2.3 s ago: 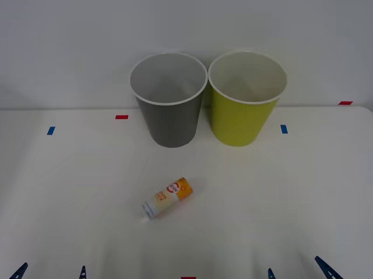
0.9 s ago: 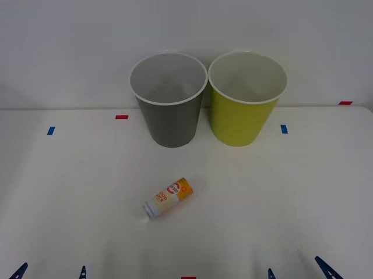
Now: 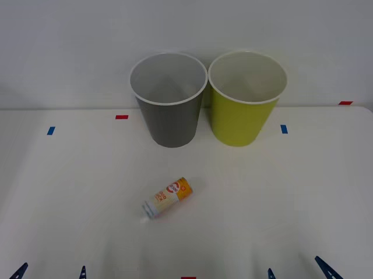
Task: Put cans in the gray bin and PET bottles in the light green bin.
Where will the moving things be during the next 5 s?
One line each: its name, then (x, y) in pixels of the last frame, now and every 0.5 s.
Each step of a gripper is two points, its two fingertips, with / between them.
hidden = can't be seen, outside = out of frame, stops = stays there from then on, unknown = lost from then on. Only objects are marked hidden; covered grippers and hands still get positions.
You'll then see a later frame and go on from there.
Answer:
robot's left gripper: (81, 269)/(28, 266) (86, 259)/(35, 254) (102, 254)/(59, 237) (121, 255)/(87, 225) (122, 240)/(92, 210) (129, 230)/(101, 197) (138, 225)/(115, 189) (151, 230)/(132, 193) (158, 223)/(140, 188) (167, 217)/(149, 184) (173, 215)/(156, 183)

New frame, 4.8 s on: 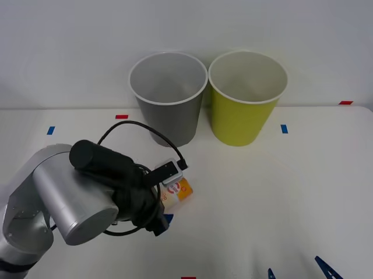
orange and white drink can: (168, 198) (168, 198) (168, 198) (168, 198) (168, 198) (168, 198) (168, 198) (168, 198) (169, 201) (167, 195) (167, 183)
robot's left gripper: (170, 215)/(153, 183) (179, 212)/(163, 183) (180, 210)/(164, 183) (180, 212)/(164, 185) (184, 209)/(167, 184) (186, 210)/(169, 185) (186, 210)/(169, 186) (182, 203)/(172, 191) (179, 198)/(178, 197) (178, 192)/(177, 192) (178, 181)/(178, 180)

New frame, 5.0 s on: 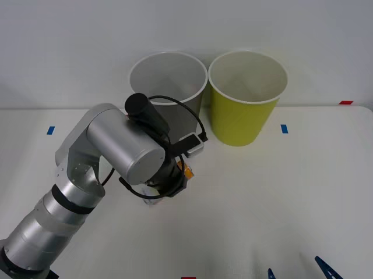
orange and white drink can: (167, 183) (145, 171) (123, 159) (114, 120) (104, 76) (105, 47) (126, 22) (151, 22) (166, 28) (171, 33) (172, 33)
robot's left gripper: (178, 181)/(178, 180) (160, 173)/(159, 172) (138, 154)/(137, 154) (129, 106)/(128, 105) (116, 63)/(115, 62) (114, 30)/(113, 30) (133, 4)/(132, 4) (164, 6)/(163, 5) (174, 17)/(173, 17) (178, 21)/(177, 21) (179, 21)/(178, 21)

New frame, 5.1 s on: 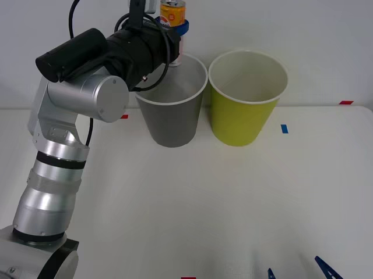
robot's left gripper: (180, 21)/(177, 21) (194, 26)/(161, 17) (199, 26)/(160, 17) (188, 41)/(148, 29) (157, 69)/(113, 54) (141, 98)/(98, 81) (123, 119)/(78, 107) (113, 152)/(68, 142) (108, 181)/(62, 172) (98, 207)/(51, 198) (82, 236)/(32, 231)

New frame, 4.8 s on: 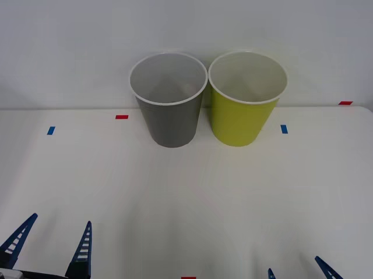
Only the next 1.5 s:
robot's left gripper: (86, 225)/(37, 218) (79, 250)/(28, 248) (75, 266)/(22, 264) (76, 270)/(23, 267)

